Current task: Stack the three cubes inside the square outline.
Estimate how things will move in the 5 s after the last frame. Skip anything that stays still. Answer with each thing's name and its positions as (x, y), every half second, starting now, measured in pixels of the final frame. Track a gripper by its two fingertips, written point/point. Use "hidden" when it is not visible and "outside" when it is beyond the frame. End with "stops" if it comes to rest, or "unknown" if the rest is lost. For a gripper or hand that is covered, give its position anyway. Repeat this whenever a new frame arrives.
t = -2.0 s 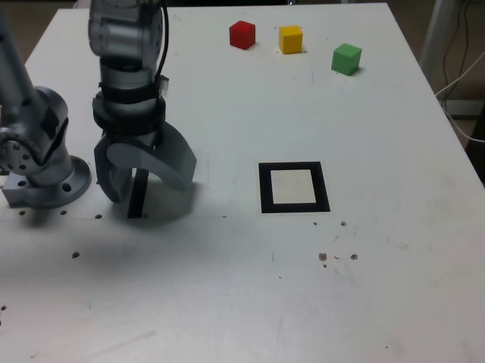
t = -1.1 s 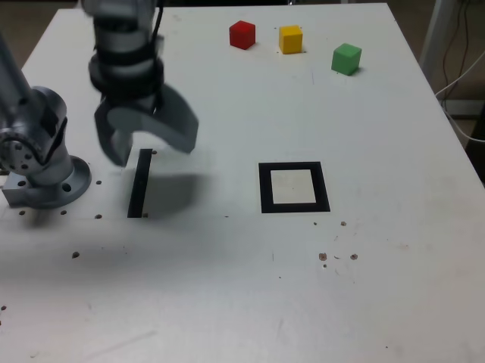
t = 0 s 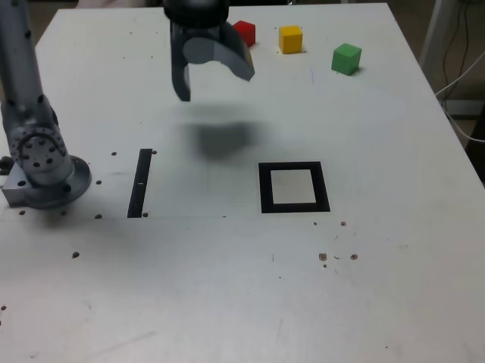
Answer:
gripper: (248, 95)/(188, 93) (253, 63)/(200, 63) (260, 39)/(211, 40) (264, 32)/(219, 35) (269, 29)/(226, 33) (255, 26)/(221, 35) (262, 30)/(231, 40) (260, 39)/(235, 48) (246, 42)/(237, 45) (246, 42)/(237, 45) (254, 39)/(244, 42)

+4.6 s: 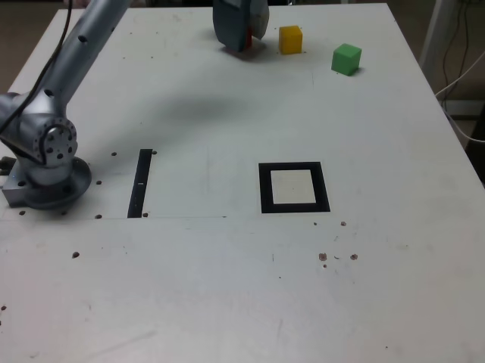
red cube: (239, 37) (245, 31) (251, 25) (262, 36) (268, 69) (274, 101) (280, 133) (288, 159) (293, 173) (290, 178) (289, 178)
gripper: (246, 42)/(237, 45) (257, 40)/(247, 42) (260, 34)/(247, 36) (270, 46)/(254, 48) (274, 79)/(257, 80) (278, 116)/(259, 116) (286, 146)/(267, 146) (294, 174)/(275, 173) (299, 187)/(280, 185) (330, 191)/(269, 186) (327, 181)/(264, 176)

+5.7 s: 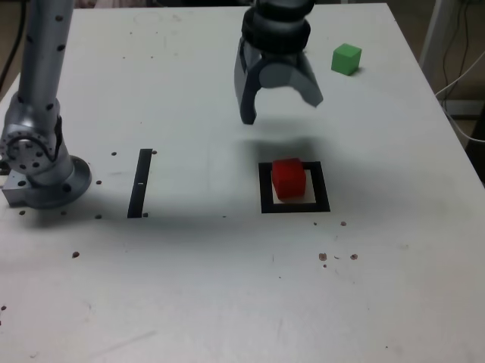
yellow cube: hidden hidden (290, 39) (290, 39) (290, 39) (290, 39) (290, 39) (290, 39) (289, 40) (286, 33) (284, 26)
gripper: (309, 118)/(250, 115) (321, 94)/(264, 92) (334, 68)/(278, 68) (327, 48)/(275, 50) (314, 35)/(266, 35) (318, 35)/(272, 35) (318, 45)/(277, 46) (297, 40)/(283, 41) (296, 43)/(283, 43) (298, 44)/(285, 44) (296, 28)/(281, 29)

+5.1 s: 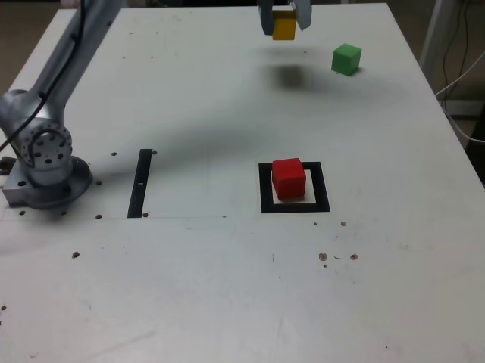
yellow cube: (283, 25) (277, 41) (274, 67) (273, 98) (278, 124) (285, 142) (289, 151) (290, 158) stops
gripper: (293, 29)/(278, 29) (287, 44)/(270, 44) (289, 67)/(271, 67) (282, 106)/(263, 106) (287, 132)/(268, 132) (294, 150)/(274, 150) (298, 160)/(278, 160) (331, 164)/(274, 162) (339, 162)/(271, 160) (310, 132)/(246, 130) (336, 93)/(274, 91)

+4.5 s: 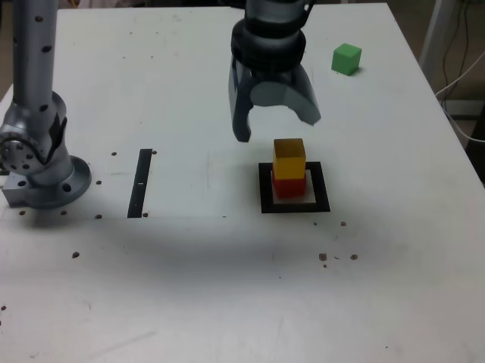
gripper: (310, 132)/(246, 130) (336, 93)/(274, 91) (358, 70)/(299, 66) (372, 50)/(316, 48) (377, 44)/(324, 42) (378, 57)/(327, 48) (379, 61)/(333, 48) (365, 70)/(339, 61) (358, 71)/(340, 64) (359, 73)/(342, 67) (364, 65)/(347, 60)

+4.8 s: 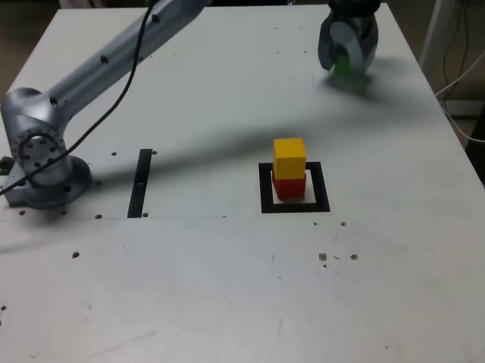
green cube: (346, 62) (336, 40) (322, 37) (302, 62) (283, 87) (288, 112) (291, 132) (291, 135) stops
gripper: (360, 72)/(342, 66) (356, 44)/(338, 40) (336, 37)/(316, 34) (317, 66)/(295, 63) (298, 103)/(274, 101) (297, 131)/(273, 129) (305, 148)/(281, 145) (304, 149)/(278, 146) (344, 151)/(271, 144) (345, 150)/(272, 143) (325, 122)/(250, 118)

